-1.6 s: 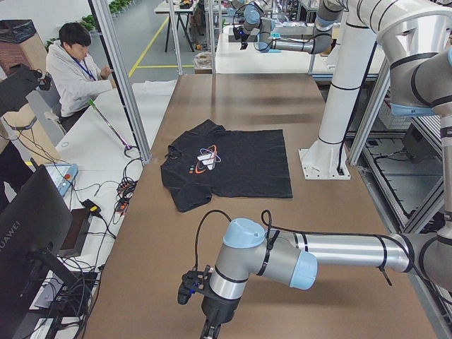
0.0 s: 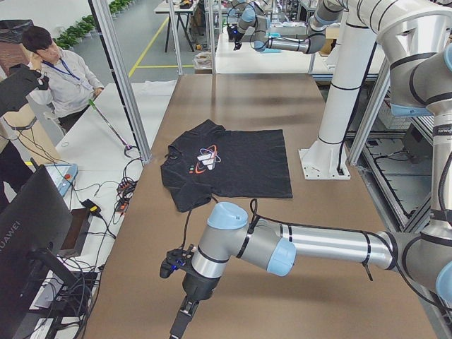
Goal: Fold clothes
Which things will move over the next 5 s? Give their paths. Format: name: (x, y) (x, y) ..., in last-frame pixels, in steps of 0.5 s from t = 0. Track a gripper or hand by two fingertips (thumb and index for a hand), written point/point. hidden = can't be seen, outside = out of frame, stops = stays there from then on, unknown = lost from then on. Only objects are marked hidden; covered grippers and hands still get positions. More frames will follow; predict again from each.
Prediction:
left gripper: (169, 338)/(174, 338) (164, 306)/(169, 305) (159, 274)/(164, 273) (156, 245)/(161, 243) (164, 229)/(168, 228) (170, 218)/(174, 218) (173, 214)/(177, 213) (175, 211)/(178, 209) (175, 208)/(178, 208) (176, 201)/(178, 201) (177, 194)/(179, 194)
right gripper: (234, 50)/(237, 50) (226, 59)/(230, 59) (219, 69)/(222, 68) (212, 79)/(215, 78) (212, 96)/(214, 96) (211, 107)/(214, 106) stops

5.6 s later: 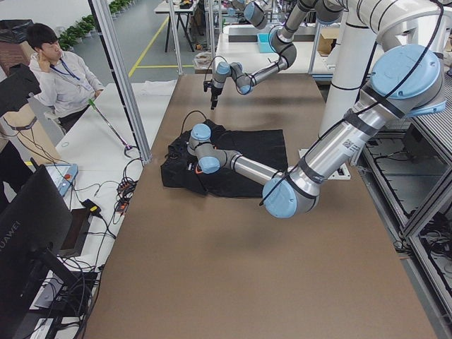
left gripper: (189, 171)/(191, 171) (196, 164)/(198, 164) (202, 157)/(204, 157) (202, 154)/(205, 154) (203, 153)/(205, 153) (203, 153)/(205, 153) (203, 153)/(205, 153) (202, 153)/(204, 153) (201, 155)/(203, 155) (199, 159)/(201, 159) (196, 166)/(198, 166)
right gripper: (211, 109)/(214, 109) (212, 111)/(214, 110) (212, 112)/(214, 111) (208, 114)/(210, 114) (204, 117)/(207, 117) (204, 121)/(207, 121) (206, 122)/(208, 122) (205, 122)/(207, 122) (201, 121)/(203, 121) (199, 122)/(200, 122) (199, 129)/(200, 129)

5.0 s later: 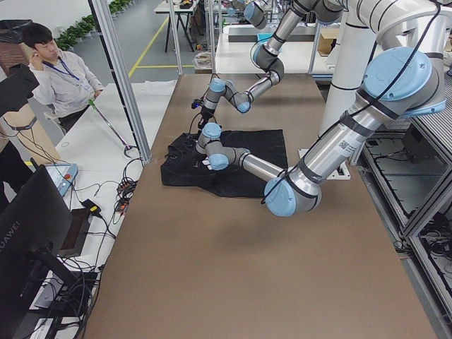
left gripper: (196, 167)/(198, 167) (195, 168)/(199, 167) (198, 169)/(201, 167) (200, 169)/(204, 168) (206, 171)/(210, 169) (231, 178)/(235, 176) (253, 186)/(258, 184) (276, 194)/(279, 192) (291, 200)/(294, 198) (292, 202)/(295, 199) (294, 203)/(297, 200)
right gripper: (198, 129)/(200, 129) (199, 135)/(200, 135) (202, 135)/(204, 135) (205, 135)/(208, 135) (212, 134)/(215, 134) (236, 132)/(239, 132) (250, 130)/(253, 130) (261, 129)/(263, 128) (268, 128)/(270, 127) stops
hand on the left: (36, 57)/(33, 52) (37, 58)/(33, 53) (37, 57)/(34, 52) (37, 57)/(34, 52) (37, 57)/(35, 52) (38, 57)/(36, 52) (38, 57)/(36, 52) (37, 57)/(35, 52) (37, 57)/(35, 52) (37, 57)/(35, 52) (45, 65)/(44, 62)

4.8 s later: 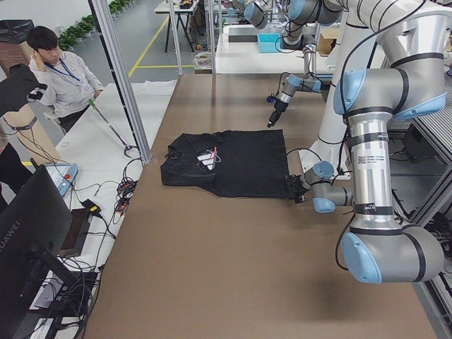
right gripper: (268, 127)/(270, 126) (268, 127)/(270, 126) (268, 127)/(270, 126) (268, 127)/(270, 126) (268, 127)/(271, 126) (270, 127)/(272, 126) (271, 126)/(274, 126) (277, 129)/(280, 128) stops
hand on the left: (37, 57)/(35, 52) (57, 76)/(57, 76) (64, 82)/(66, 83) (63, 78)/(65, 77) (56, 72)/(58, 70) (46, 66)/(47, 63) (37, 59)/(36, 55) stops

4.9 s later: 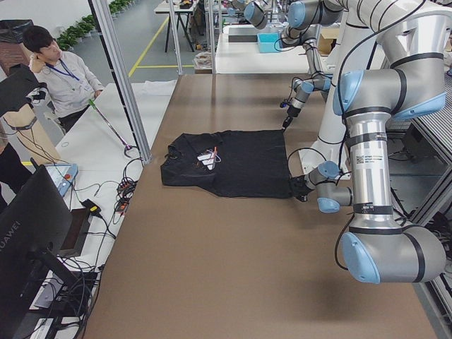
black printed T-shirt: (227, 163) (225, 162) (223, 161) (221, 160) (220, 158) (236, 160) (248, 162) (245, 164) (239, 165) (235, 165) (233, 165)
left gripper: (294, 198)/(295, 197) (286, 186)/(288, 186) (278, 175)/(280, 175) (271, 164)/(273, 164) (272, 158)/(274, 158) (291, 156)/(293, 156) (297, 156)/(299, 156) (282, 157)/(285, 157) (264, 156)/(266, 156) (246, 160)/(248, 160) (227, 168)/(229, 168)
right gripper: (282, 131)/(283, 131) (276, 126)/(278, 126) (271, 121)/(272, 121) (265, 116)/(267, 116) (271, 111)/(272, 111) (288, 110)/(289, 110) (296, 109)/(297, 109) (289, 106)/(291, 106) (275, 102)/(276, 102) (259, 105)/(261, 105) (245, 112)/(246, 112)
hand on the left: (36, 57)/(35, 53) (35, 57)/(35, 53) (35, 57)/(34, 53) (34, 57)/(34, 52) (35, 55)/(37, 52) (34, 58)/(33, 55) (40, 76)/(39, 75) (58, 108)/(58, 112) (60, 116)/(61, 121) stops
hand on the right: (97, 93)/(95, 97) (94, 88)/(92, 92) (91, 83)/(89, 86) (87, 78)/(85, 80) (70, 58)/(67, 56) (68, 60)/(65, 60) (68, 63)/(66, 63) (62, 53)/(60, 50) stops

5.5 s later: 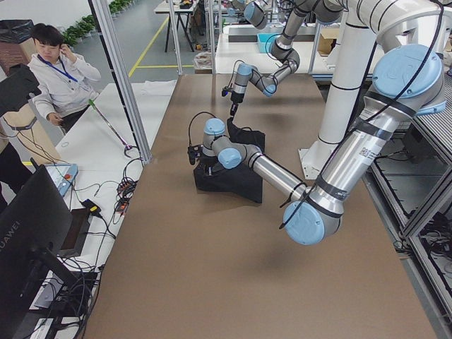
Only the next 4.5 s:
left gripper: (208, 176)/(210, 176) (208, 185)/(210, 185) (208, 189)/(211, 189) (208, 190)/(211, 190) (209, 187)/(213, 187) (210, 183)/(215, 183) (230, 193)/(235, 193) (250, 203)/(255, 203) (254, 202)/(258, 201) (255, 202)/(257, 202)
right gripper: (230, 119)/(232, 119) (228, 123)/(230, 123) (226, 124)/(227, 124) (223, 123)/(225, 123) (221, 124)/(223, 124) (219, 126)/(220, 126) (221, 128)/(223, 128) stops
hand on the left: (60, 117)/(61, 121) (61, 117)/(62, 121) (73, 102)/(75, 105) (96, 77)/(98, 77) (100, 63)/(101, 61) (93, 55)/(93, 50) (89, 54)/(88, 50) (85, 54)/(83, 51) (82, 54)/(81, 49) (82, 52)/(81, 48)
hand on the right: (63, 51)/(61, 47) (68, 50)/(67, 46) (78, 61)/(78, 59) (92, 80)/(93, 82) (96, 86)/(99, 90) stops

